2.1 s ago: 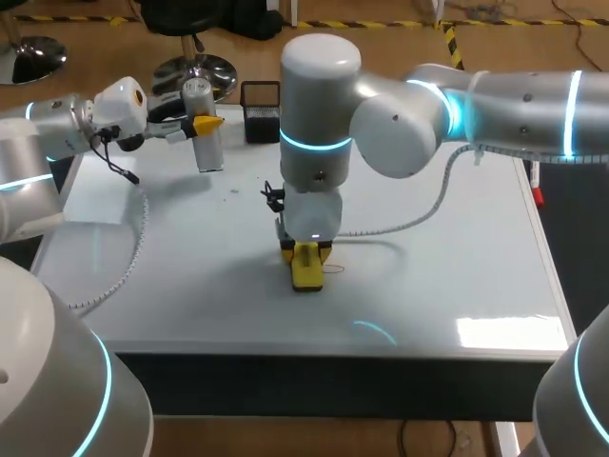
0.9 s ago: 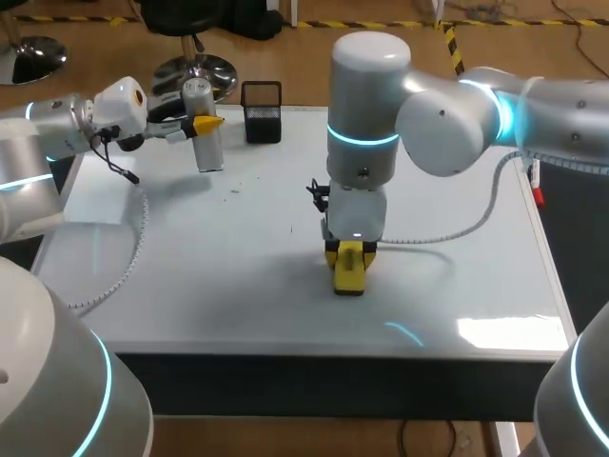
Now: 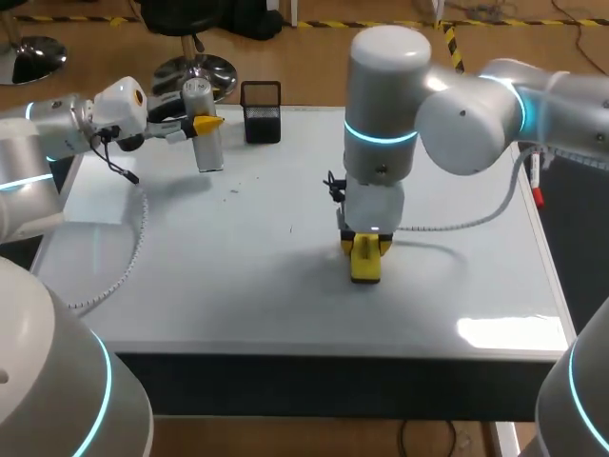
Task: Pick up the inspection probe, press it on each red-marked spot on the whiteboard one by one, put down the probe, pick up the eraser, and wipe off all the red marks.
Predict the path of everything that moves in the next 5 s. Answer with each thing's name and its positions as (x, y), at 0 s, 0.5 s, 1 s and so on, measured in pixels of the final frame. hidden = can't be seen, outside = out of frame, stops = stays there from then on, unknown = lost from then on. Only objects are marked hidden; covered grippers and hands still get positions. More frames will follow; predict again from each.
yellow whiteboard eraser: (365, 256) (381, 228) (393, 172) (381, 140) (352, 126) (340, 124) (336, 130) (334, 133) stops
robot's right gripper: (366, 251) (380, 223) (402, 164) (380, 134) (351, 120) (339, 120) (335, 127) (337, 126) (349, 112) (381, 91) (406, 73)

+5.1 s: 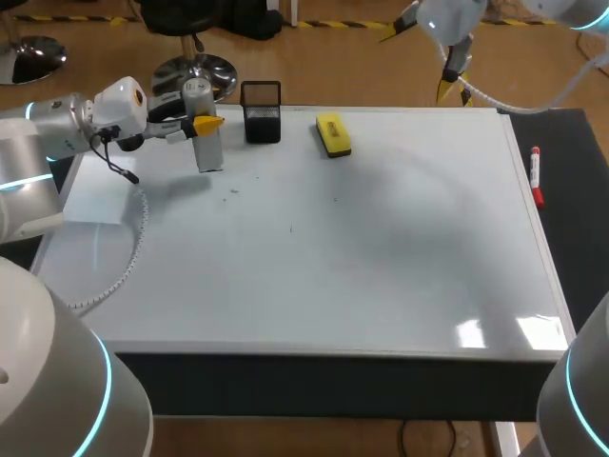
silver inspection probe: (204, 126) (204, 126) (204, 124) (205, 122) (211, 105) (226, 65) (241, 26) (253, 33) (255, 44) (257, 55) (258, 67)
robot's left gripper: (213, 104) (213, 104) (213, 104) (213, 104) (220, 82) (228, 28) (251, 5) (264, 13) (266, 25) (268, 37) (268, 47)
robot's right gripper: (411, 71) (436, 58) (445, 59) stops

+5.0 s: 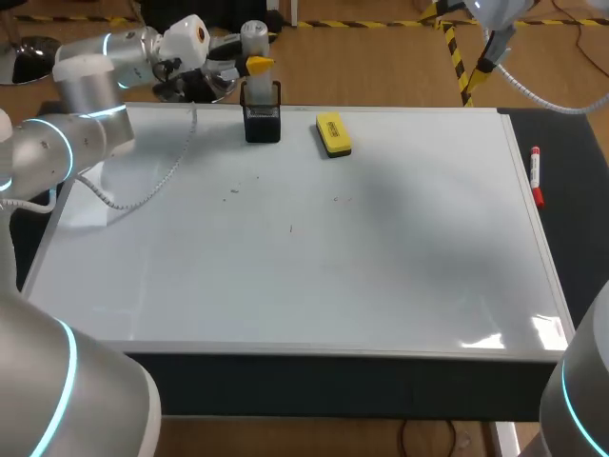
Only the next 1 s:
silver inspection probe: (258, 67) (257, 77) (258, 88)
robot's left gripper: (268, 47) (267, 59) (267, 67)

